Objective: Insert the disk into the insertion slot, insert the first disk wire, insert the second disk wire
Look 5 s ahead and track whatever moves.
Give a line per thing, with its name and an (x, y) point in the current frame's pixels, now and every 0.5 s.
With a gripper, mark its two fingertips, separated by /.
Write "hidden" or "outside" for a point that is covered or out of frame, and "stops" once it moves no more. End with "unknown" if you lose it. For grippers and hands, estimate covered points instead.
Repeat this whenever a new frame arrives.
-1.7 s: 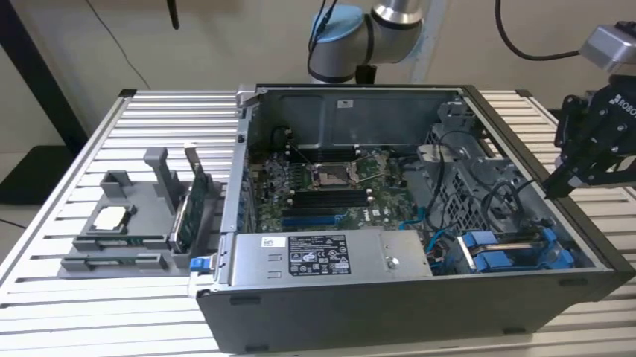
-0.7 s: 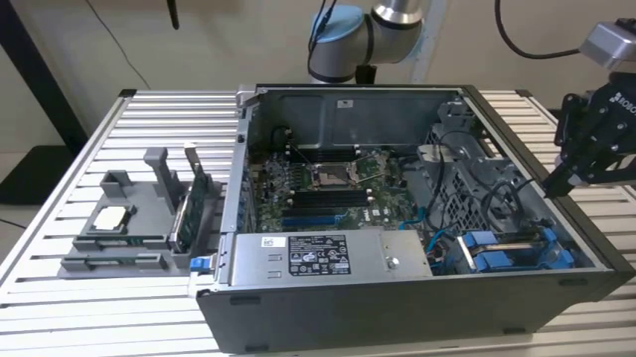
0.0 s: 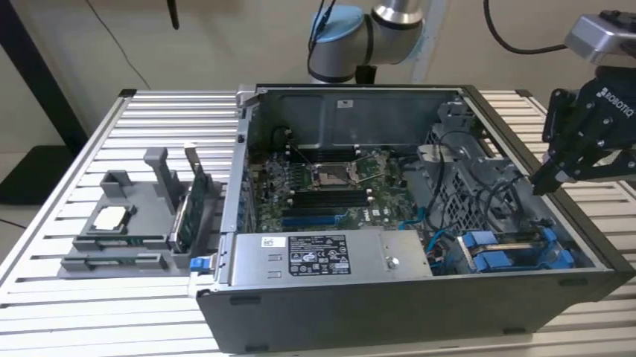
black disk cable with connector: (510, 183) (503, 182) (496, 182) (488, 182) (485, 185) (486, 189) (487, 192) (489, 195) (490, 198) stops
gripper: (538, 184)/(541, 188) (527, 184)/(530, 188) (513, 184)/(516, 188) (503, 187)/(505, 191) (501, 194)/(504, 198) (503, 199)/(505, 203) (503, 204)/(505, 208) (501, 208)/(503, 212) (502, 213)/(504, 217) (506, 215)/(508, 219) (509, 217)/(511, 222)

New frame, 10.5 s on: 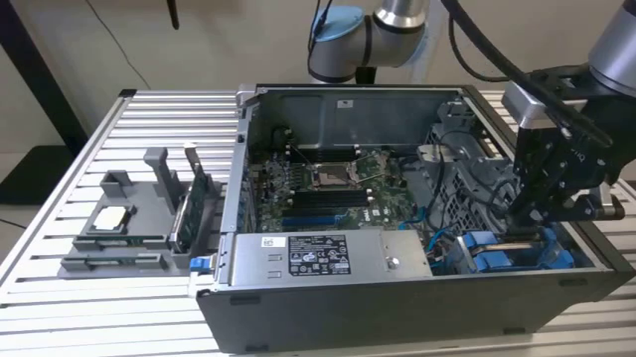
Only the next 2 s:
gripper: (517, 212)/(524, 222) (522, 206)/(528, 216) (524, 203)/(531, 213) (528, 198)/(534, 208) (529, 196)/(536, 206)

